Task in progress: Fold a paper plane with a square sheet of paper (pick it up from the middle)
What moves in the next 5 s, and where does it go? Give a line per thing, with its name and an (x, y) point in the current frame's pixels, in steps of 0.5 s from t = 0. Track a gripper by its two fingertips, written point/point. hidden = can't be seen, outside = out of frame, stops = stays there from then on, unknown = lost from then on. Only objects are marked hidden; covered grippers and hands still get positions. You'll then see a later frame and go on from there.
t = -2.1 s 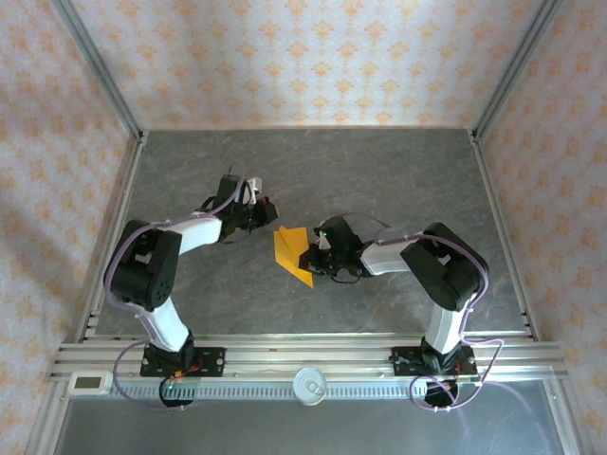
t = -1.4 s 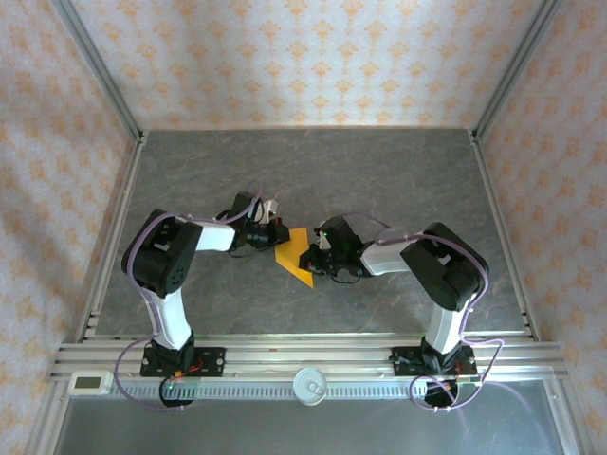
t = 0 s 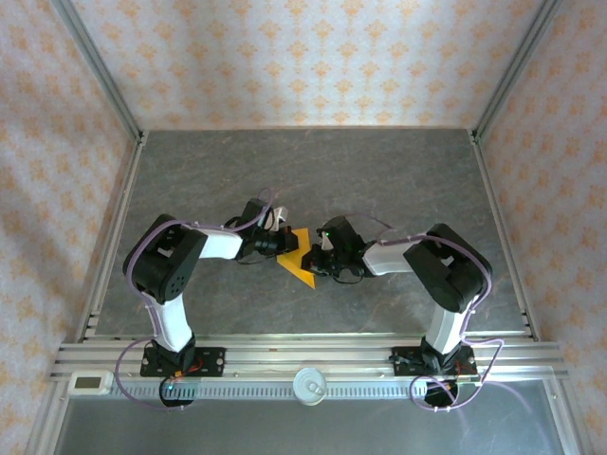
robot's right gripper: (301, 268)/(301, 268) (297, 262)/(297, 262) (313, 285)/(313, 285) (304, 269)/(304, 269) (310, 288)/(310, 288) (311, 290)/(318, 294) (309, 286)/(315, 291) (307, 281)/(314, 286) (309, 280)/(317, 286) (310, 281)/(319, 287) (306, 270)/(313, 276)

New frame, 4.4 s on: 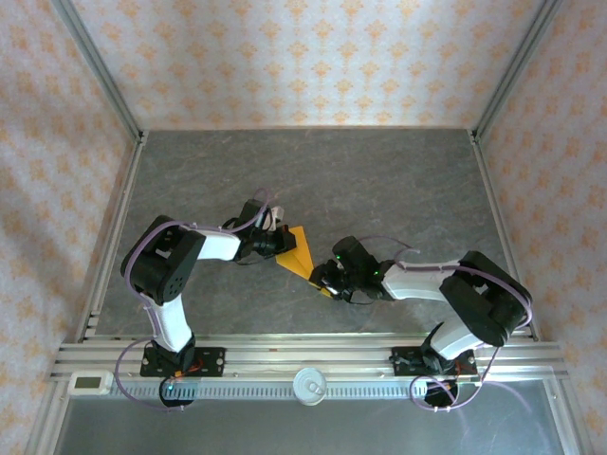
folded orange paper: (295, 252) (296, 251) (297, 251) (312, 235) (326, 218) (357, 200) (374, 194) (347, 226) (331, 243) (331, 243) (325, 250)
robot's left gripper: (296, 244)/(296, 244) (296, 244)/(296, 244) (296, 244)/(296, 244) (294, 239)/(298, 238) (281, 211)/(291, 208) (251, 223)/(263, 218) (238, 229)/(250, 222) (230, 230)/(241, 222) (237, 231)/(246, 224) (258, 234)/(261, 232) (274, 236)/(276, 235)
robot's right gripper: (311, 282)/(319, 288) (306, 272)/(314, 278) (308, 269)/(312, 271) (313, 270)/(313, 270) (333, 241)/(334, 242) (356, 219)/(357, 219) (376, 221)/(376, 221) (335, 261)/(337, 259) (313, 247)/(330, 244) (326, 254)/(326, 255) (317, 262)/(318, 263)

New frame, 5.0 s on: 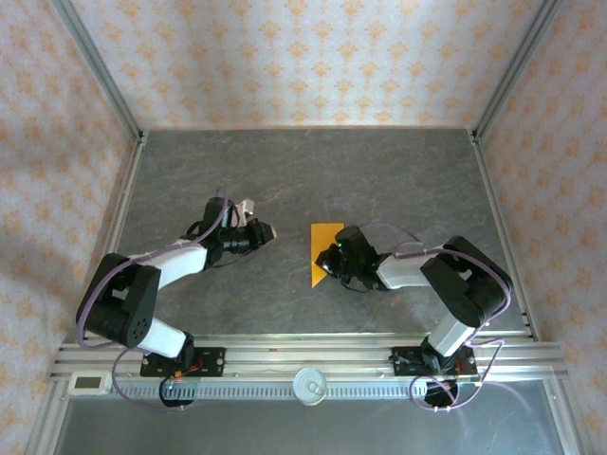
robot's left gripper: (273, 236)/(275, 235) (305, 231)/(305, 231) (319, 241)/(319, 241) (316, 247)/(316, 247) (315, 247)/(315, 247) (315, 247)/(315, 247) (315, 247)/(315, 247) (314, 247)/(315, 247) (307, 234)/(313, 233) (310, 250)/(319, 255) (312, 258)/(321, 266)
robot's right gripper: (318, 262)/(319, 263) (316, 242)/(321, 248) (340, 245)/(347, 253) (335, 250)/(345, 258) (331, 247)/(340, 255) (328, 240)/(335, 246) (327, 241)/(333, 245) (329, 242)/(330, 243) (336, 242)/(336, 242) (342, 237)/(342, 237) (342, 234)/(342, 234)

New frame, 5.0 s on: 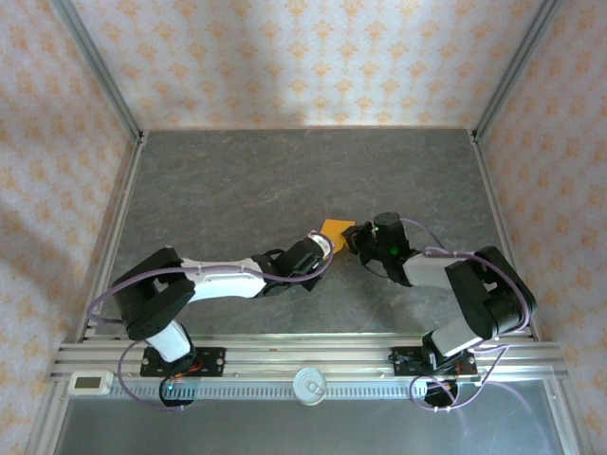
robot's left gripper: (312, 258)/(321, 266) (312, 262)/(320, 270) (312, 264)/(318, 270) (313, 259)/(320, 267) (314, 260)/(319, 265) (312, 260)/(318, 265) (313, 259)/(319, 265) (315, 262)/(316, 264) (315, 267)/(315, 267) (315, 269)/(317, 271) (321, 270)/(321, 270)
robot's right gripper: (342, 234)/(342, 234) (340, 235)/(341, 235) (340, 235)/(341, 235) (341, 236)/(341, 236) (341, 235)/(341, 236) (341, 235)/(341, 236) (341, 235)/(341, 236) (341, 235)/(341, 236) (350, 229)/(355, 239) (368, 239)/(375, 249) (367, 246)/(373, 256)

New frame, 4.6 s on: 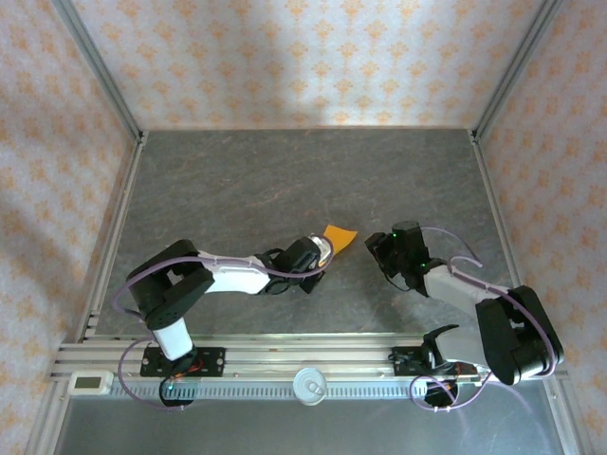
robot's left gripper: (317, 269)/(318, 270) (321, 271)/(321, 271) (326, 270)/(327, 270) stops
robot's right gripper: (368, 242)/(375, 253) (366, 247)/(372, 257) (357, 250)/(359, 253) (337, 247)/(338, 247) (340, 244)/(340, 245) (341, 244)/(341, 244) (337, 242)/(337, 242) stops

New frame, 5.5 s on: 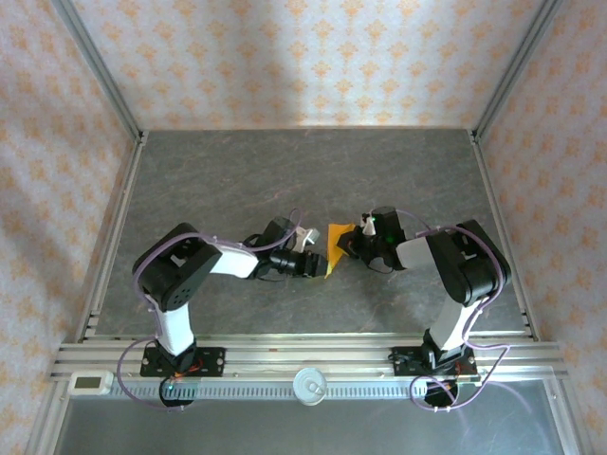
robot's left gripper: (323, 271)/(330, 270) (325, 257)/(326, 257) (343, 256)/(343, 256) (338, 265)/(339, 265) (335, 271)/(336, 271) (331, 276)/(332, 276) (339, 256)/(340, 256) (337, 260)/(338, 260) (334, 277)/(334, 277) (332, 284)/(332, 284) (329, 264)/(329, 264)

